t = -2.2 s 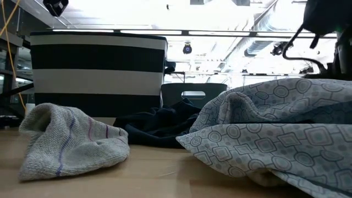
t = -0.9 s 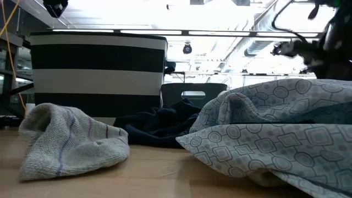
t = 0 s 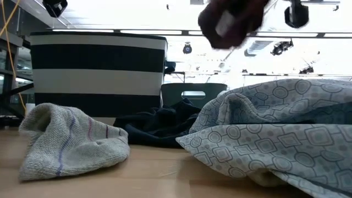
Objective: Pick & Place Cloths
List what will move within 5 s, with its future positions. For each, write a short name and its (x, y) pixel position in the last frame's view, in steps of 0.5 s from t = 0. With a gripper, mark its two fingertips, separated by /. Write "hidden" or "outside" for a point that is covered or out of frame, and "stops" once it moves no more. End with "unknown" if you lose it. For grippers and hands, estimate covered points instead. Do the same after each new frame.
maroon cloth: (232, 18) (229, 1) (244, 22) (246, 42) (248, 62) (249, 83) (249, 95) stops
robot's right gripper: outside outside (250, 5)/(250, 5) (246, 41)/(246, 41) (245, 42)/(245, 42) (246, 73)/(246, 73) (248, 95)/(248, 95) (250, 93)/(252, 92) (259, 73)/(266, 74) (286, 41)/(299, 52) (290, 19)/(311, 34)

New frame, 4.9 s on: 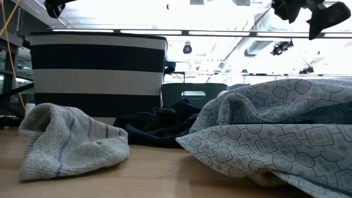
grey patterned shorts: (286, 132) (286, 132) (286, 132) (286, 132) (286, 130) (287, 127) (289, 125) (285, 122) (260, 93) (209, 22) (198, 11)
robot's right gripper: (293, 23)/(312, 38) outside/(317, 24) outside (312, 47)/outside (317, 93)/outside outside outside outside (273, 43)/(276, 46) outside outside

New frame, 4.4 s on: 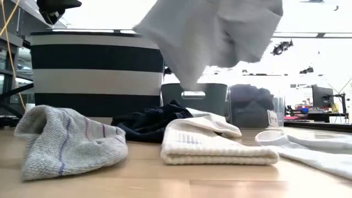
grey patterned shorts: (212, 25) (200, 13) (189, 2) (187, 0) (188, 0) (187, 0) (182, 2) (173, 7) (173, 8) (151, 12) (126, 2)

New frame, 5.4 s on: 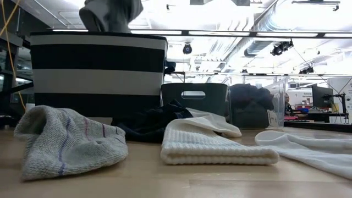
grey patterned shorts: (111, 12) (119, 30) hidden hidden hidden hidden hidden hidden hidden hidden hidden
robot's left gripper: outside (118, 7)/(122, 7) (111, 48)/(115, 48) (108, 62)/(115, 60) (105, 52)/(119, 46) (106, 22)/(114, 7) (107, 11)/outside (107, 10)/outside (98, 5)/outside outside outside
robot's right gripper: outside outside outside outside outside outside outside (334, 59)/(310, 76) (341, 136)/(314, 133) (338, 142)/(312, 138) (349, 159)/(334, 153)

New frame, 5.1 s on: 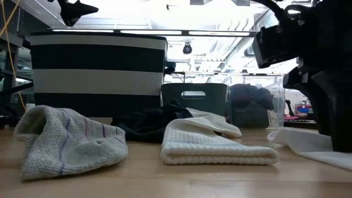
plain white sock: (320, 147) (315, 124) (234, 59) (196, 51) (197, 73) (196, 90) hidden hidden hidden hidden hidden
robot's right gripper: (349, 160)/(339, 156) (314, 107)/(314, 107) (238, 34)/(238, 34) (204, 35)/(204, 35) (202, 56)/(202, 56) (199, 75)/(199, 75) (197, 71)/(200, 72) (209, 59)/(207, 64) (229, 86)/(227, 90) (227, 104)/(227, 105) (226, 133)/(225, 131)

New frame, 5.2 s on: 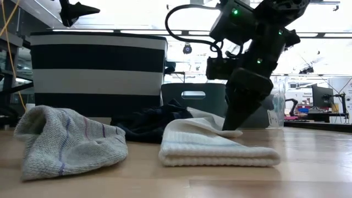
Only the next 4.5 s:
white sock with blue stripes: (212, 142) (228, 147) (236, 88) (217, 39) (199, 13) (194, 26) (192, 60) (194, 87) (194, 96) (194, 103)
navy underwear: (160, 123) (178, 124) (194, 123) (201, 123) stops
robot's right gripper: (230, 142)/(229, 140) (256, 138)/(256, 138) (252, 48)/(252, 49) outside outside outside (196, 25)/(196, 25) (194, 62)/(194, 62) (193, 79)/(193, 79) (193, 79)/(195, 80)

